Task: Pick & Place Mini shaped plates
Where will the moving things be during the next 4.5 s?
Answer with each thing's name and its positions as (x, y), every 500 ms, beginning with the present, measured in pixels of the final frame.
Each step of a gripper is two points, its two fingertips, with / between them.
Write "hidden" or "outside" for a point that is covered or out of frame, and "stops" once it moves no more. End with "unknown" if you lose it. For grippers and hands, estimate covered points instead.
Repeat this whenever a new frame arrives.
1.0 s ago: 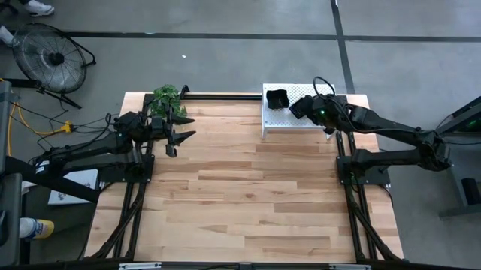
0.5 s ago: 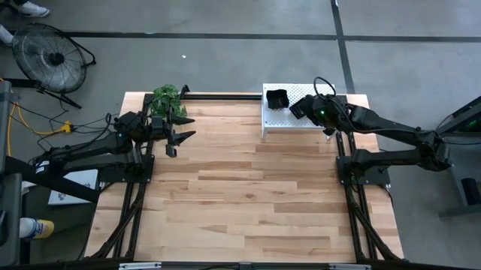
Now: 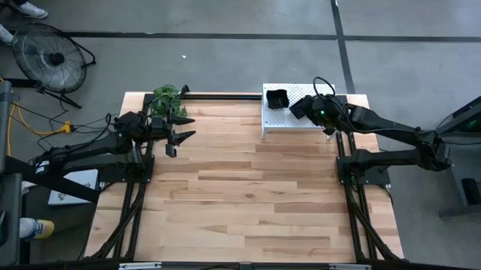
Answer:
robot's left gripper: (195, 120)/(196, 131) (195, 120)/(196, 131) (195, 120)/(196, 131) (191, 123)/(192, 133) (185, 125)/(186, 133) (188, 131)/(191, 139) stops
robot's right gripper: (305, 112)/(305, 112) (305, 111)/(305, 112) (303, 110)/(306, 113) (303, 111)/(308, 112) (299, 127)/(303, 126) (302, 133)/(305, 132) (307, 135)/(309, 133) (306, 140)/(307, 138) (301, 145)/(302, 142) (301, 146)/(301, 142)

